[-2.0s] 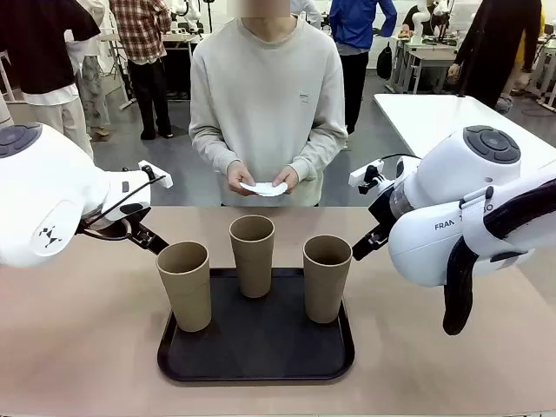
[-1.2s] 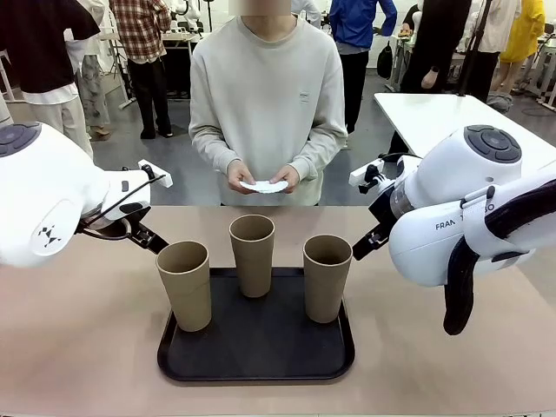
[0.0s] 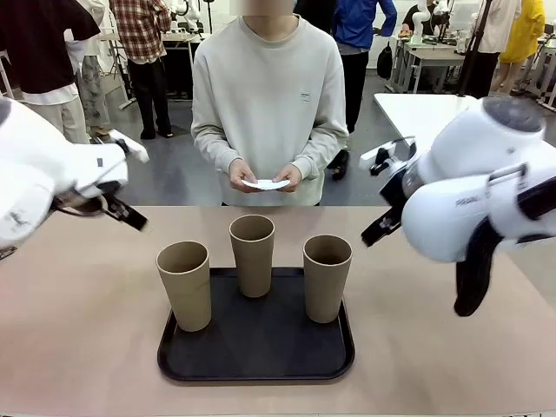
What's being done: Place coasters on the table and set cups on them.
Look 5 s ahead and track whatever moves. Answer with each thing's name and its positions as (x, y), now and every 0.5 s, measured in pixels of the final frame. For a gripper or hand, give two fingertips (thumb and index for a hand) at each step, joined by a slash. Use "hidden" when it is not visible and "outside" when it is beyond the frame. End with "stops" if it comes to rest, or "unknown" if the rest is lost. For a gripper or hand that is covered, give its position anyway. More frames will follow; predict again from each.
white scalloped coaster: (260, 184) (260, 185) (259, 185) (258, 185) (258, 184) (258, 184) (258, 183) (230, 177) (139, 218) (106, 243) (103, 247)
hand on the left: (255, 182)/(255, 189) (255, 182)/(254, 189) (255, 183)/(253, 189) (253, 183)/(252, 189) (253, 182)/(251, 189) (252, 182)/(251, 189) (251, 182)/(250, 189) (220, 174)/(227, 182) (134, 213)/(124, 210) (104, 239)/(85, 232) (195, 190)/(193, 198)
robot's left gripper: (149, 233)/(118, 214) (127, 229)/(93, 211) (94, 242)/(56, 225) (101, 247)/(67, 234) (69, 212)/(64, 239) outside/(4, 226) outside outside stops
robot's right gripper: (393, 225)/(363, 244) (457, 213)/(423, 238) (472, 218)/(437, 244) (467, 230)/(432, 249) (507, 257)/(489, 233) (554, 234)/outside outside stops

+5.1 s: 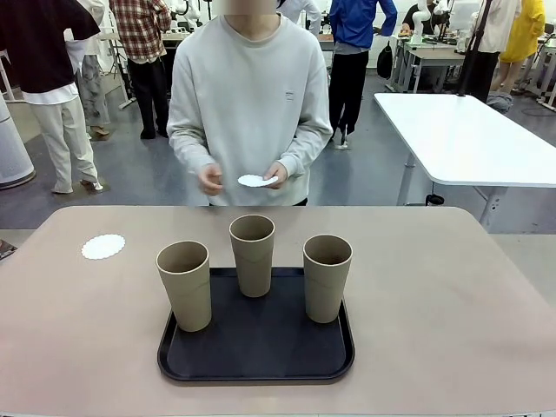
stack of white scalloped coasters: (257, 181) (250, 180) (245, 180) (252, 182) (258, 184) stops
hand on the left: (219, 177)/(221, 189) (229, 178)/(228, 187) (238, 178)/(236, 186) (245, 180)/(242, 187) (252, 181)/(248, 188) stops
hand on the right: (264, 179)/(268, 186) (256, 178)/(261, 185) (252, 178)/(257, 185) (261, 179)/(265, 186) (268, 181)/(272, 187) stops
robot's left gripper: outside outside outside outside (11, 193)/(25, 215) (74, 242)/(89, 223) (111, 258)/(121, 234) (109, 255)/(120, 230) (135, 269)/(149, 237) (133, 290)/(150, 259) (135, 297)/(153, 267)

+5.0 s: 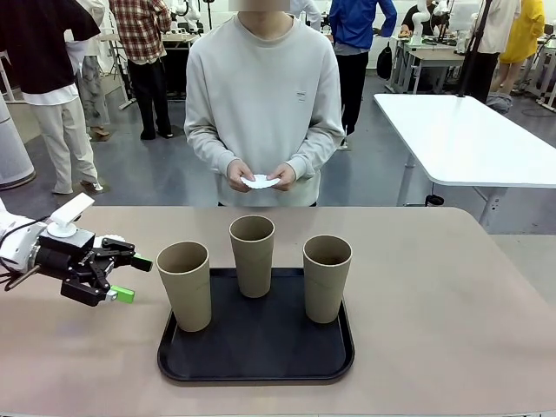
tall beige cup: (185, 286) (185, 286) (185, 286) (185, 286) (185, 286) (185, 286) (179, 280) (165, 242) (148, 197) (124, 174) (99, 158)
robot's left gripper: (135, 297)/(153, 267) (137, 297)/(155, 267) (155, 291)/(171, 262) (163, 299)/(181, 270) (173, 304)/(192, 274) (186, 312)/(206, 281) (200, 299)/(205, 291) (171, 271)/(188, 243) (156, 213)/(173, 188) (157, 216)/(173, 191) (150, 207)/(164, 183)

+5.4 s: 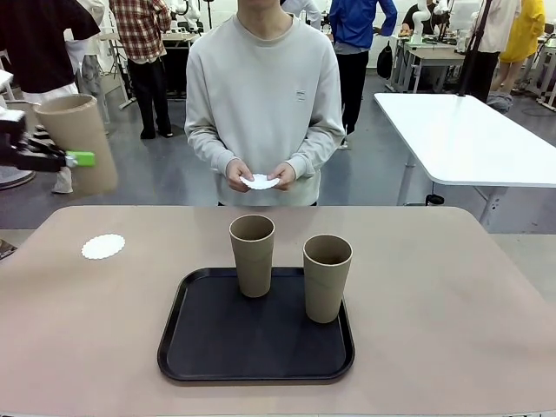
tall beige cup: (79, 144) (64, 136) (55, 132) (61, 140) (73, 161) (80, 181) (81, 188) (83, 198) (85, 213) (83, 213) (87, 218)
robot's left gripper: (100, 162)/(105, 144) (74, 144)/(76, 129) (75, 149)/(77, 132) (76, 150)/(78, 134) (92, 176)/(96, 162) (96, 198)/(99, 184) (96, 204)/(100, 191) (98, 213)/(104, 198) (96, 229)/(104, 210) (96, 228)/(104, 209) (99, 231)/(107, 214)

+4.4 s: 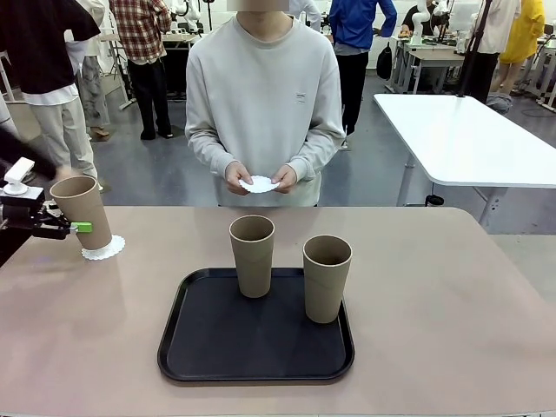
tall beige cup: (83, 212) (87, 217) (89, 219) (91, 220) (91, 220) (89, 220) stops
robot's left gripper: (95, 227)/(103, 208) (98, 231)/(106, 213) (102, 233)/(110, 216) (99, 234)/(109, 216) (98, 239)/(109, 221) (93, 246)/(106, 227) (79, 249)/(95, 230) (73, 246)/(86, 227) (42, 226)/(50, 209) (27, 197)/(22, 183) (8, 193)/(4, 177)

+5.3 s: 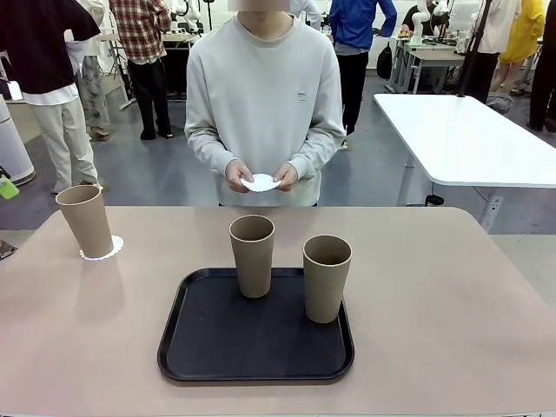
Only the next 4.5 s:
robot's left gripper: (15, 196)/(9, 182) (15, 195)/(9, 182) (16, 195)/(10, 182) (16, 195)/(10, 182) (28, 201)/(5, 190) (26, 237)/outside (2, 207)/outside outside outside outside

